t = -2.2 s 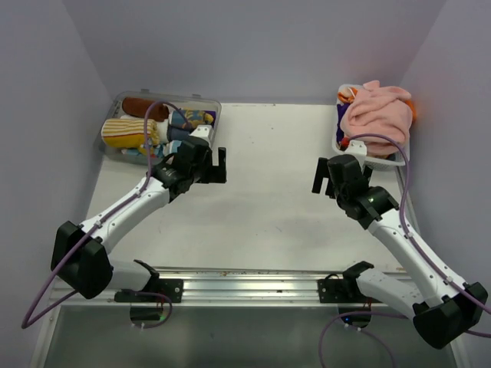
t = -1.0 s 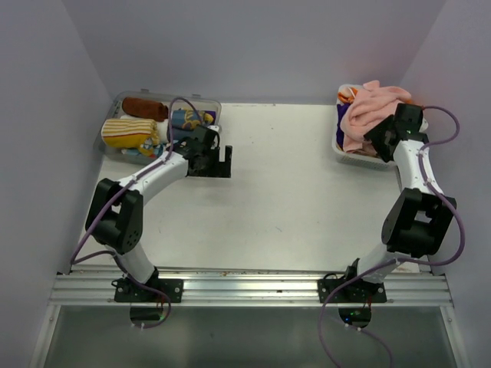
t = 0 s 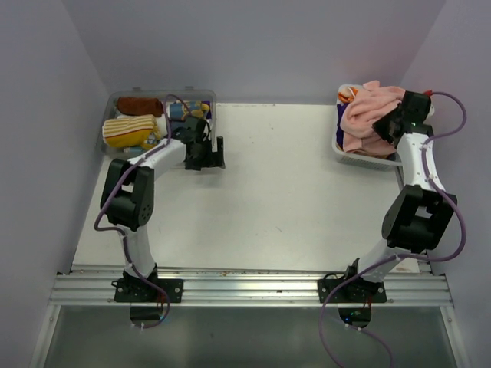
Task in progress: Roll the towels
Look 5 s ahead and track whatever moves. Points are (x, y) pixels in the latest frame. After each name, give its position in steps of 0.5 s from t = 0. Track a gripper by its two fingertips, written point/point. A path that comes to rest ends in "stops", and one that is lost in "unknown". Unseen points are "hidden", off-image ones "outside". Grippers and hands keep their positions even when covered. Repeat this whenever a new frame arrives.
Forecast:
pink towel: (374, 119) (339, 142) (298, 169) (259, 194) (259, 194) (259, 194) (258, 189) (256, 178) (253, 167) (239, 189) (225, 218)
robot's left gripper: (202, 169)/(224, 167) (207, 154)/(229, 153) (195, 126)/(219, 124) (207, 151)/(232, 152) (218, 191)/(241, 194) (187, 217)/(211, 214) (209, 210)/(209, 210) (197, 149)/(197, 149) (140, 89)/(140, 89) (163, 134)/(170, 132) (154, 180)/(174, 173)
robot's right gripper: (375, 127)/(375, 127) (398, 70)/(398, 70) (340, 82)/(340, 82) (296, 156)/(313, 164) (281, 201)/(302, 202) (261, 209)/(279, 203) (272, 205)/(272, 205) (311, 131)/(311, 131) (374, 91)/(374, 91) (343, 165)/(361, 166) (299, 201)/(322, 198)

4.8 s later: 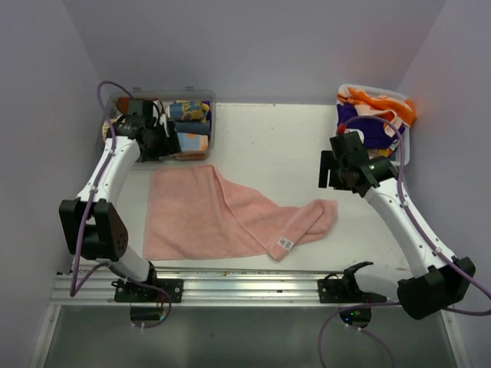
pink towel: (225, 218) (225, 218) (225, 217) (225, 216) (236, 213) (239, 211) (241, 208) (241, 207) (242, 205) (247, 200) (250, 195)
robot's left gripper: (160, 158)/(181, 152) (157, 216)/(176, 208) (157, 219)/(175, 209) (158, 218)/(175, 209) (158, 217)/(175, 208) (163, 217)/(180, 208) (166, 189)/(183, 182) (152, 197)/(170, 188) (160, 230)/(175, 221) (164, 195)/(179, 188) (151, 202)/(167, 192)
robot's right gripper: (325, 182)/(349, 183) (275, 237)/(297, 230) (268, 248)/(271, 247) (278, 212)/(278, 212) (306, 138)/(320, 141) (312, 196)/(325, 199) (313, 218)/(327, 223) (315, 205)/(328, 211) (306, 211)/(319, 216) (304, 197)/(317, 201) (307, 186)/(321, 191)

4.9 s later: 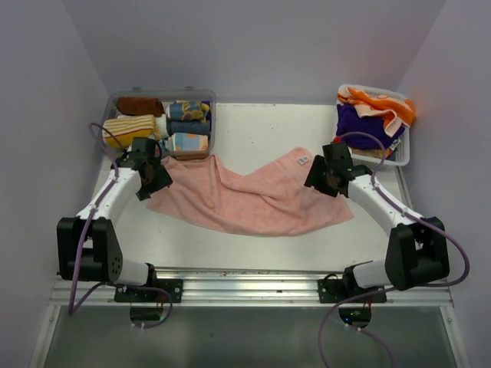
pink towel: (250, 195) (250, 195) (250, 195) (250, 195) (250, 195) (248, 195) (248, 176) (249, 175) (249, 186) stops
robot's left gripper: (151, 196)/(167, 186) (152, 209)/(166, 199) (149, 211)/(161, 202) (156, 201)/(156, 201) (147, 185)/(147, 185) (146, 187)/(146, 187) (149, 164)/(149, 164) (134, 168)/(134, 168) (144, 201)/(144, 201) (145, 200)/(145, 200) (144, 197)/(144, 197)
robot's right gripper: (306, 184)/(320, 190) (313, 197)/(327, 202) (317, 201)/(331, 205) (330, 201)/(344, 207) (334, 220)/(346, 229) (336, 220)/(338, 222) (346, 165)/(346, 165) (351, 185)/(352, 187) (336, 217)/(348, 230) (334, 211)/(345, 222) (341, 208)/(341, 208)

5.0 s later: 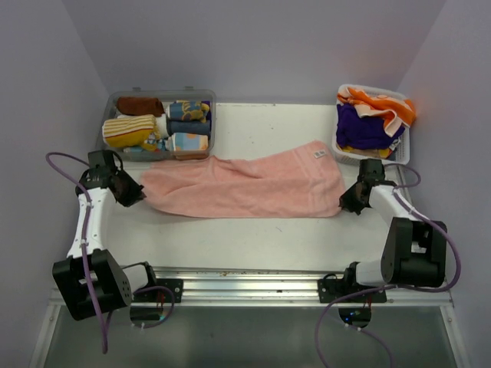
pink towel: (249, 186) (257, 161) (259, 171) (259, 195) (254, 213) (252, 212) (252, 196) (253, 203) stops
robot's left gripper: (144, 196)/(144, 196) (120, 136)/(120, 136) (96, 116)/(96, 116) (86, 130)/(86, 130) (145, 184)/(145, 184) (145, 170)/(145, 170) (143, 163)/(143, 163) (149, 191)/(149, 191) (149, 205)/(149, 205) (148, 208)/(148, 208) (144, 215)/(153, 206)
robot's right gripper: (342, 206)/(342, 206) (386, 140)/(386, 140) (431, 151)/(431, 151) (445, 175)/(445, 175) (368, 189)/(368, 189) (359, 168)/(359, 168) (357, 159)/(357, 160) (358, 192)/(358, 192) (360, 201)/(360, 201) (360, 207)/(360, 207) (355, 210)/(363, 216)

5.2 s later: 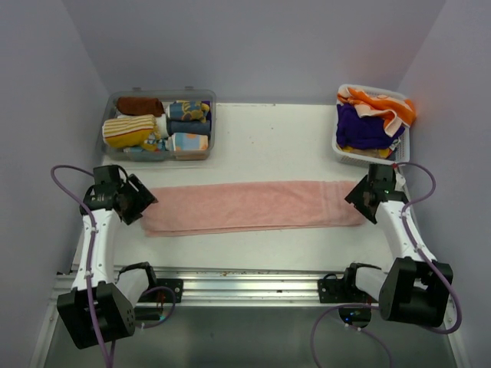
pink towel: (253, 207) (253, 207) (246, 208) (234, 210) (240, 209) (257, 206) (274, 203) (271, 203) (254, 206) (241, 208) (239, 209)
robot's left gripper: (142, 213)/(156, 200) (169, 196)/(182, 188) (164, 210)/(176, 201) (148, 210)/(159, 199) (144, 206)/(155, 195) (149, 208)/(161, 198) (190, 210)/(203, 204) (187, 196)/(200, 190) (178, 202)/(190, 196) (166, 192)/(178, 185) (173, 211)/(173, 211)
robot's right gripper: (351, 202)/(366, 215) (342, 189)/(347, 192) (334, 200)/(340, 204) (323, 206)/(333, 211) (332, 208)/(346, 215) (339, 213)/(339, 213) (372, 191)/(373, 191) (339, 165)/(339, 166) (279, 176)/(279, 176) (249, 185)/(249, 185) (242, 183)/(242, 183)

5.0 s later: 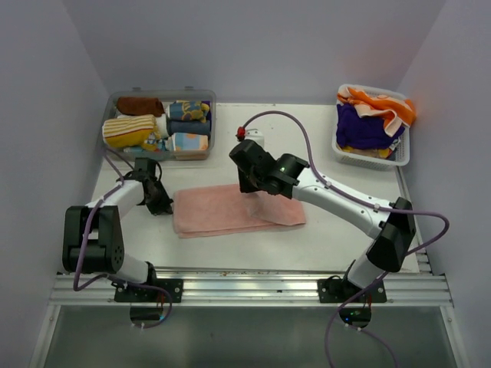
pink towel: (239, 209) (235, 210) (234, 209) (232, 209) (232, 209) (231, 209) (236, 213) (250, 223) (250, 224) (251, 223) (255, 210)
robot's left gripper: (172, 212)/(172, 212) (183, 210)/(183, 210) (181, 210)/(181, 210) (172, 210)/(175, 209) (182, 186)/(185, 185) (183, 199)/(186, 198) (185, 194)/(188, 193) (225, 176)/(228, 176) (215, 169)/(219, 169) (212, 197)/(216, 196) (234, 170)/(238, 169)
robot's right gripper: (244, 183)/(244, 183) (208, 187)/(208, 187) (194, 202)/(194, 202) (183, 205)/(196, 201) (262, 177)/(264, 177) (270, 182)/(272, 182) (282, 200)/(283, 200) (290, 238)/(292, 239) (268, 218)/(270, 218) (248, 202)/(250, 202) (264, 192)/(267, 192)

